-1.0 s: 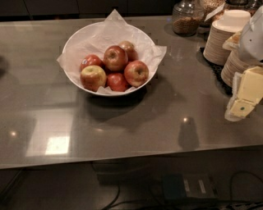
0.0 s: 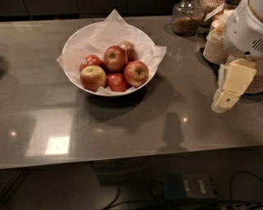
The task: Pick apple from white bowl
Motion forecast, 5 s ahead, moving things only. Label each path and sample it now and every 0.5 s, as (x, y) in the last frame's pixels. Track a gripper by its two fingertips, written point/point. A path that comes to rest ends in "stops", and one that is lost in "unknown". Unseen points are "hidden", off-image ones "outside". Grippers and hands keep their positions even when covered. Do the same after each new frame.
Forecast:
robot gripper with yellow fingers: (216, 109)/(208, 37) (216, 108)/(208, 36) (194, 98)/(191, 32) (160, 84)/(159, 31) (145, 79)/(146, 33) (139, 80)/(142, 37) (136, 81)/(141, 41) (134, 82)/(140, 46) (132, 83)/(138, 50) (129, 83)/(134, 54) (127, 84)/(132, 56)

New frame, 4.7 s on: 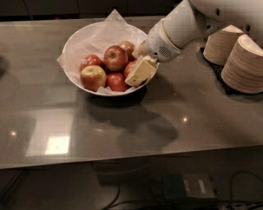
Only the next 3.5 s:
red apple: (136, 73) (136, 73) (136, 73) (136, 73) (137, 72) (137, 71) (135, 67) (133, 64)
robot gripper with yellow fingers: (128, 83)/(133, 55) (127, 84)/(131, 57) (127, 86)/(131, 59) (127, 87)/(132, 60) (128, 86)/(133, 61) (129, 83)/(134, 61) (127, 79)/(131, 58) (125, 77)/(129, 55)

